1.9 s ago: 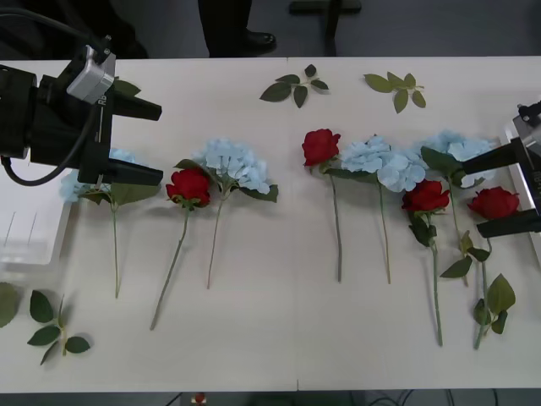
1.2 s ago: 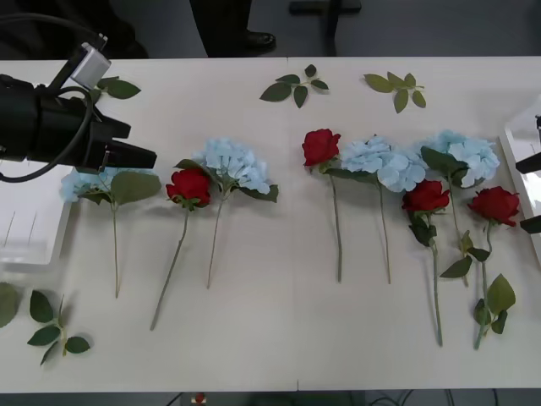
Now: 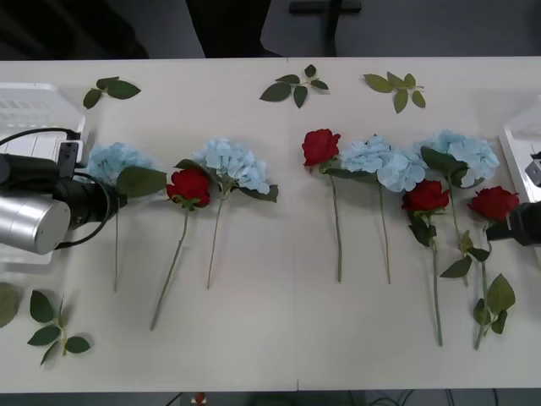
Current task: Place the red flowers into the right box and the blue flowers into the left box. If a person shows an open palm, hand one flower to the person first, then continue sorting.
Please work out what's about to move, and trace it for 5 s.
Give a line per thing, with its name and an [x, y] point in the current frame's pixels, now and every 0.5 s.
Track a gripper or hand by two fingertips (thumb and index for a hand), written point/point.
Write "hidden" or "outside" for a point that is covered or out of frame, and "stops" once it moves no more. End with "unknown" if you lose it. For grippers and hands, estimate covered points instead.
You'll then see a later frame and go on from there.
blue hydrangea: [117, 195] [118, 194] [105, 192] [58, 137] [11, 83] hidden [7, 144] [11, 152] [15, 161] stops
blue hydrangea: [456, 181] [456, 181] [456, 181] [456, 181] [457, 182] [459, 175] [460, 162] [458, 168] [456, 177] stops
red rose with leaves: [485, 255] [485, 255] [484, 257] [488, 259] [492, 261] [496, 253] [507, 219] [499, 228] [488, 244] stops
green leaf sprig: [490, 316] [490, 316] [490, 316] [493, 316] [495, 316] [514, 308] [526, 284] [511, 289] [494, 299] stops
robot's left gripper: [122, 199]/[75, 200] [124, 210]/[91, 208] [109, 210]/[109, 210] [71, 134]/[71, 134] outside outside outside outside [78, 142]/[21, 143] [172, 201]/[125, 196] [233, 209]/[189, 200]
robot's right gripper: [492, 233]/[539, 235] [484, 248]/[531, 253] [468, 256]/[513, 259] [461, 263]/[505, 264] [472, 264]/[493, 265] [486, 260]/[488, 260] [506, 224]/[509, 224] [490, 219]/[516, 222] [486, 229]/[538, 235] [474, 240]/[522, 248] [466, 242]/[511, 249]

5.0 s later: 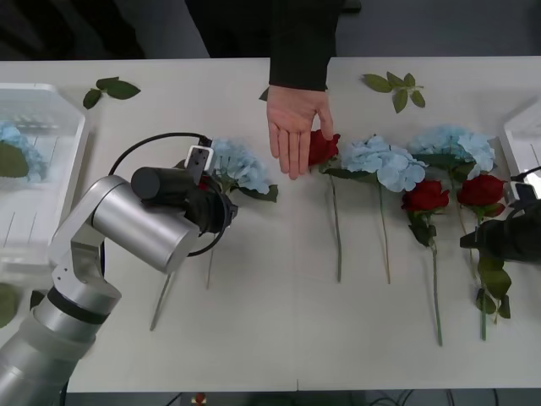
red rose with leaves: [486, 244] [486, 244] [493, 246] [507, 204] [503, 135] [447, 57] [389, 41] [386, 41] hidden hidden hidden
green leaf sprig: [494, 299] [494, 299] [496, 301] [487, 292] [482, 286] stops
person's hand: [329, 139]/[303, 173] [330, 143]/[303, 177] [331, 144]/[303, 176] [327, 143]/[299, 175] [324, 143]/[297, 174] [321, 129]/[317, 148] [341, 97]/[359, 104] [363, 86]/[372, 97] [315, 47]/[327, 46] outside outside
robot's left gripper: [233, 209]/[189, 200] [234, 209]/[190, 198] [230, 205]/[186, 195] [227, 203]/[183, 193] [227, 203]/[183, 193] [227, 203]/[183, 193] [227, 203]/[183, 193] [227, 203]/[183, 193] [227, 203]/[183, 193] [227, 204]/[184, 195] [193, 211]/[149, 199]
robot's right gripper: [466, 242]/[511, 249] [469, 248]/[505, 253] [487, 250]/[488, 250] [498, 232]/[499, 232] [503, 158]/[504, 158] [432, 47]/[433, 47] [378, 15]/[379, 15] [375, 16]/[390, 7] [348, 40]/[399, 9] [435, 90]/[476, 64] [496, 156]/outside

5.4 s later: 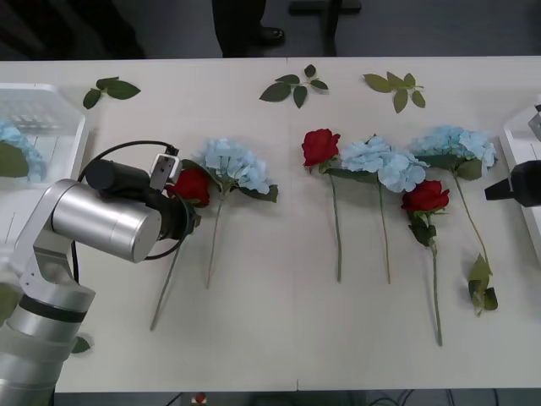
blue hydrangea: [227, 191] [227, 191] [230, 190] [238, 188] stops
red rose: [183, 227] [183, 227] [185, 210] [203, 171] [269, 137] [335, 103] [348, 99] [362, 95] [362, 95] [361, 97] [378, 96]
robot's left gripper: [196, 219]/[152, 208] [203, 223]/[174, 215] [191, 219]/[191, 219] [192, 159]/[191, 159] [260, 103]/[259, 103] [349, 108]/[348, 108] [376, 97]/[376, 97] [376, 96]/[376, 97] [376, 96]/[376, 97] [376, 97]/[375, 97] [367, 109]/[340, 113]
robot's right gripper: [492, 191]/[539, 188] [464, 206]/[509, 202] [447, 203]/[486, 199] [442, 202]/[478, 197] [456, 167]/[499, 159] [445, 158]/[469, 139] [428, 184]/[431, 160] [384, 189]/[386, 167] [356, 194]/[359, 176] [351, 187]/[351, 187] [351, 187]/[351, 187]

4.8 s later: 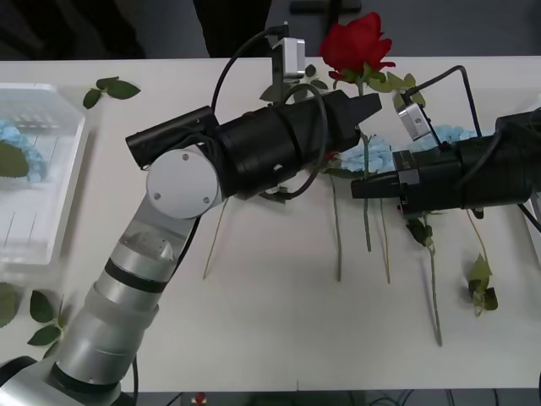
blue hydrangea: [238, 188] [238, 188] [238, 188] [238, 188] [183, 159] [114, 123] [46, 88] [19, 109] [7, 137] stops
red rose: [359, 100] [407, 90] hidden hidden hidden hidden [537, 145] stops
robot's left gripper: [377, 98]/[362, 100] [297, 143]/[271, 142] [214, 179]/[181, 165] [241, 204]/[209, 188] [238, 218]/[229, 212] [220, 196]/[219, 196] [53, 136]/[53, 136] outside outside outside [14, 130]/outside
robot's right gripper: [351, 187]/[351, 187] [370, 175]/[370, 174] [516, 155]/[516, 155] outside outside outside outside [494, 192]/outside [460, 211]/[501, 199] [447, 216]/[486, 205] [446, 225]/[472, 219]

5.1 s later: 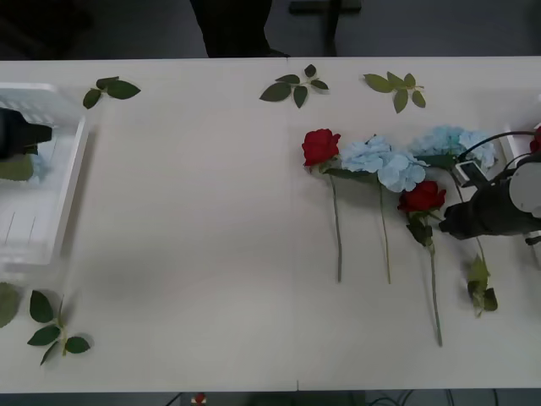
blue hydrangea: [455, 177] [468, 134] [481, 91] [418, 61] [405, 44] [388, 31] [366, 24] [346, 20] [332, 25] hidden hidden
person's hand: outside outside outside [208, 3]/[232, 12] [215, 76]/[245, 94] [242, 113]/[271, 136] [296, 96]/[316, 119] [338, 82]/[350, 105] [325, 72]/[337, 100] outside outside
robot's left gripper: [44, 132]/[9, 123] [103, 170]/[86, 142] [181, 216]/[173, 176] [210, 221]/[197, 172] [267, 225]/[251, 182] [263, 227]/[247, 183] stops
robot's right gripper: [445, 225]/[464, 220] [452, 215]/[452, 215] [471, 158]/[471, 157] [392, 139]/[392, 138] [347, 127]/[347, 127] [359, 53]/[359, 53] [328, 43]/[328, 43] [329, 42]/[332, 37] [314, 57]/[345, 16] [384, 112]/[402, 64] [430, 177]/[460, 167]

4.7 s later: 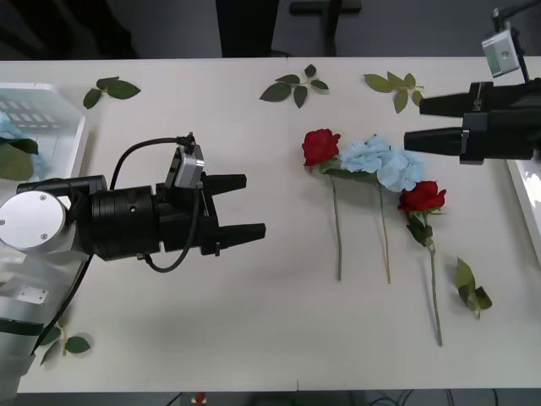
red rose with dark leaves: [424, 239] [424, 239] [424, 239] [424, 239] [427, 238] [432, 234] [437, 231] hidden hidden hidden hidden
robot's left gripper: [263, 227]/[247, 183] [263, 226]/[247, 183] [255, 227]/[240, 184] [247, 215]/[233, 169] [188, 201]/[180, 150] [191, 199]/[182, 148] stops
robot's right gripper: [407, 140]/[421, 111] [433, 206]/[473, 202] [428, 239]/[475, 240] [419, 247]/[464, 247] [413, 251]/[457, 248] [420, 250]/[447, 247] [434, 249]/[434, 249] [467, 217]/[468, 217] outside outside outside

